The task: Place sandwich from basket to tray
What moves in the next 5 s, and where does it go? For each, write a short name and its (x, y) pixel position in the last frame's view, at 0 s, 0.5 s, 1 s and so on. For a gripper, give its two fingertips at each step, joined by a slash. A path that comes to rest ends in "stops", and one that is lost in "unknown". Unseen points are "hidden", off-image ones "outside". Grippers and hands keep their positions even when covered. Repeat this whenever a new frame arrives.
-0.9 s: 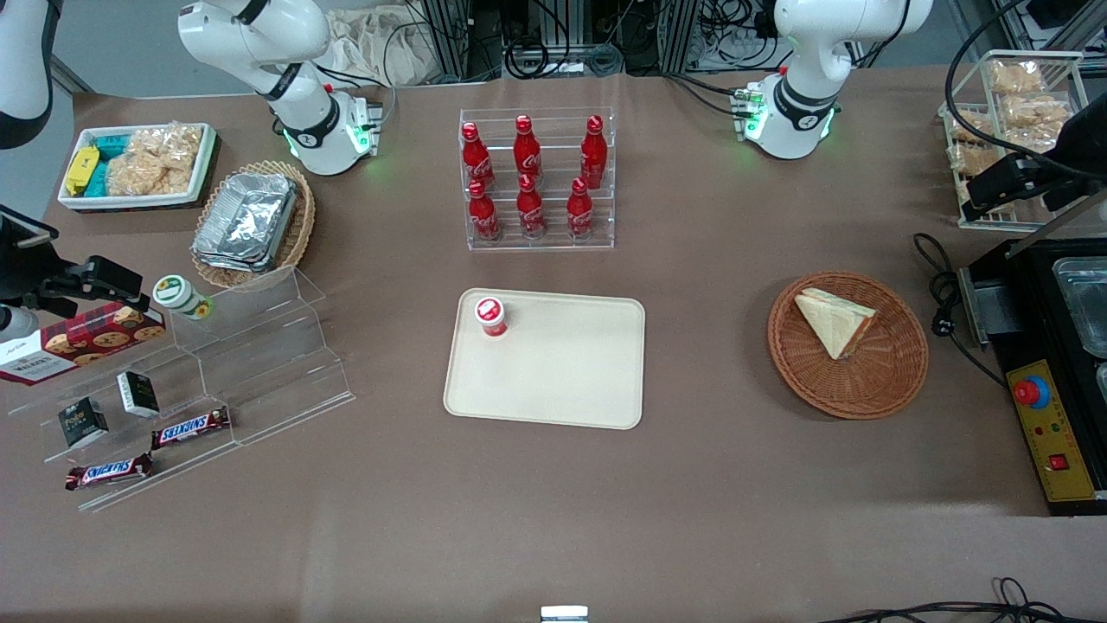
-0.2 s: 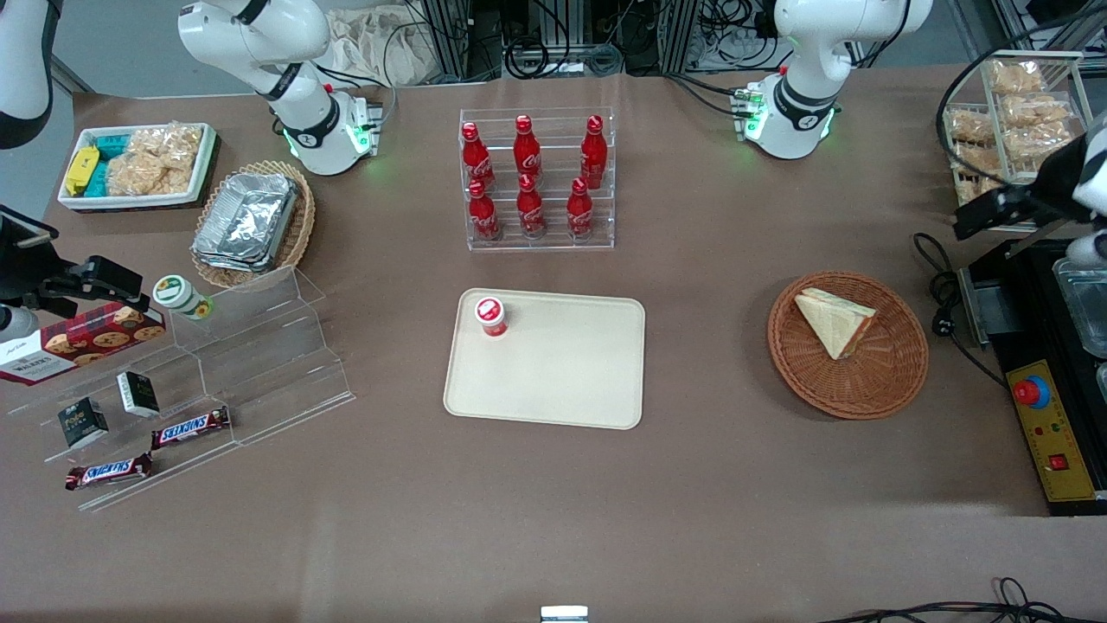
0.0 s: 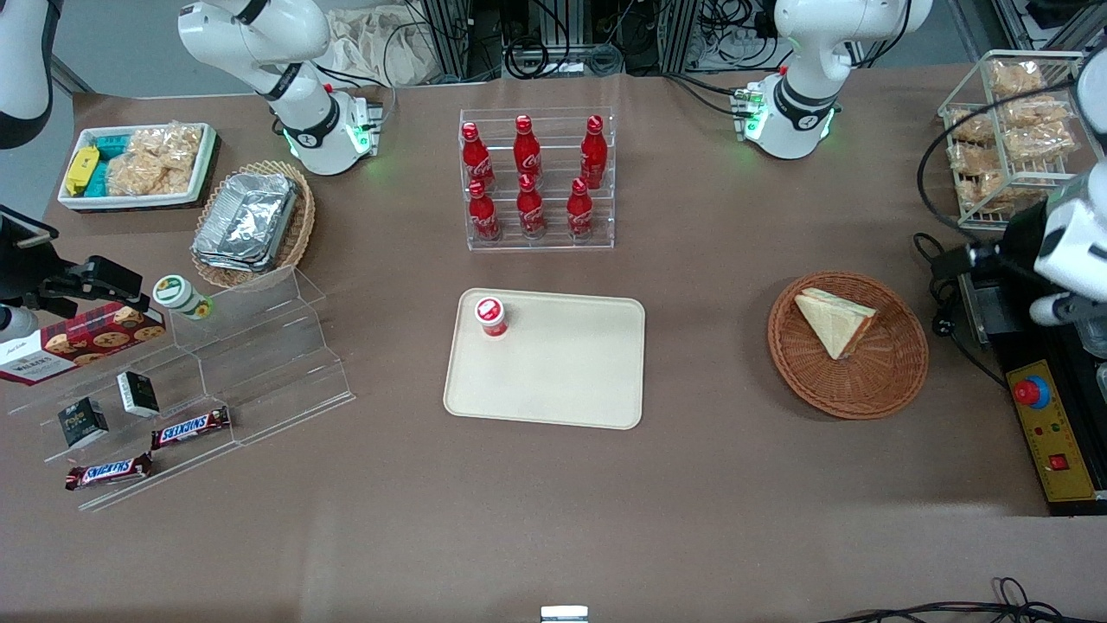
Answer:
triangular sandwich: (835, 320) (835, 320) (835, 320) (835, 320) (837, 322) (836, 306) (827, 259) (811, 221) (701, 277) hidden hidden
gripper: (938, 284)/(1000, 269) (891, 332)/(934, 309) (859, 338)/(898, 316) (848, 339)/(885, 318) (848, 337)/(871, 324) (876, 342)/(883, 338) (926, 283)/(935, 280) (829, 220)/(840, 218) (694, 273)/(704, 271) (641, 340)/(649, 339) (620, 372)/(628, 371)

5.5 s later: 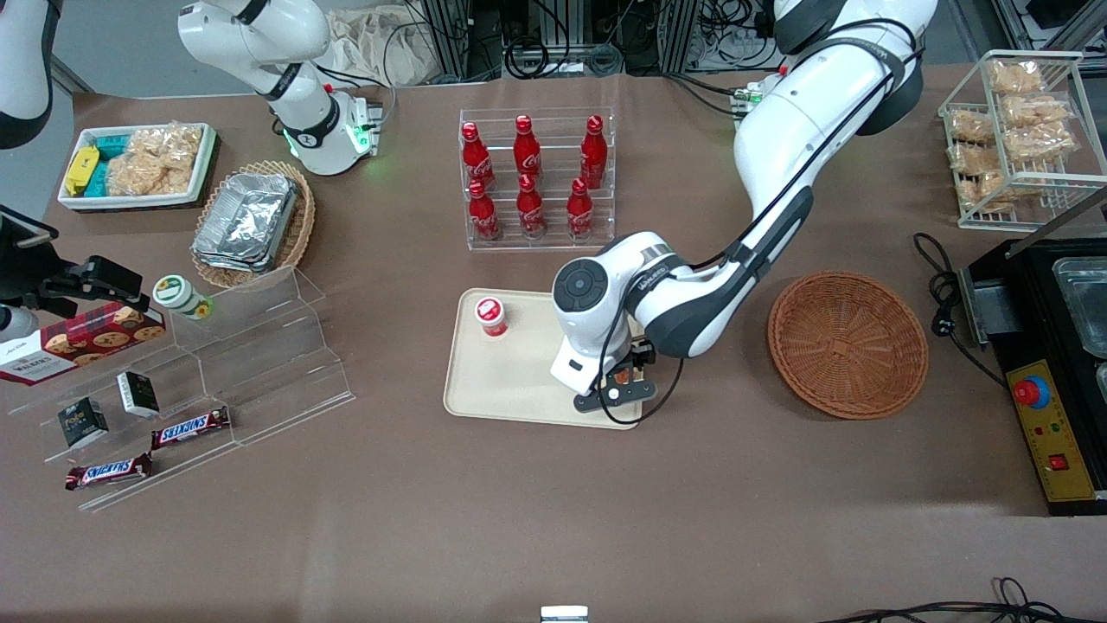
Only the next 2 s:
gripper: (604, 385)/(640, 376) (677, 366)/(730, 338) (771, 327)/(828, 294) (890, 295)/(955, 274) (954, 259)/(1021, 244)

